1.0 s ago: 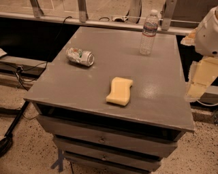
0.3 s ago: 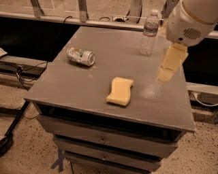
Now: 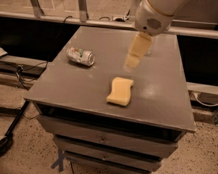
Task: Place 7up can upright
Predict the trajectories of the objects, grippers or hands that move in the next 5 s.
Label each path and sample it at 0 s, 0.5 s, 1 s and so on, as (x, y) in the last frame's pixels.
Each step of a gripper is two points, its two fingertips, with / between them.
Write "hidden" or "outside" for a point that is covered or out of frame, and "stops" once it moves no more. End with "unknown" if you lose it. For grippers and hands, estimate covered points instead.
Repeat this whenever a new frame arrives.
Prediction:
silver 7up can: (80, 57) (80, 57) (80, 57) (80, 57) (80, 57) (80, 57) (80, 57) (81, 55) (81, 52) (86, 47) (90, 42)
robot gripper with yellow fingers: (127, 69)/(134, 27) (97, 61)/(106, 28) (77, 56)/(88, 30) (71, 59)/(83, 35) (69, 63)/(81, 40) (66, 65)/(79, 42) (64, 68)/(77, 45) (67, 62)/(76, 45) (69, 55)/(76, 46) (74, 48)/(79, 39) (79, 40)/(83, 31)

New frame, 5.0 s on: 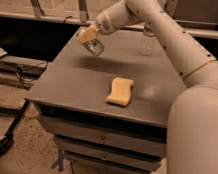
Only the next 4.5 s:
silver 7up can: (90, 42) (100, 41) (109, 40) (111, 46) (114, 52) (116, 53) (116, 53) (117, 52) stops
robot gripper with yellow fingers: (79, 40)/(83, 31) (90, 39)/(95, 29) (100, 37)/(107, 27) (103, 43)/(110, 33) (107, 50)/(114, 39) (109, 51)/(117, 40) (110, 52)/(119, 41) (116, 56)/(125, 42) (133, 67)/(142, 44) (147, 65)/(155, 41)

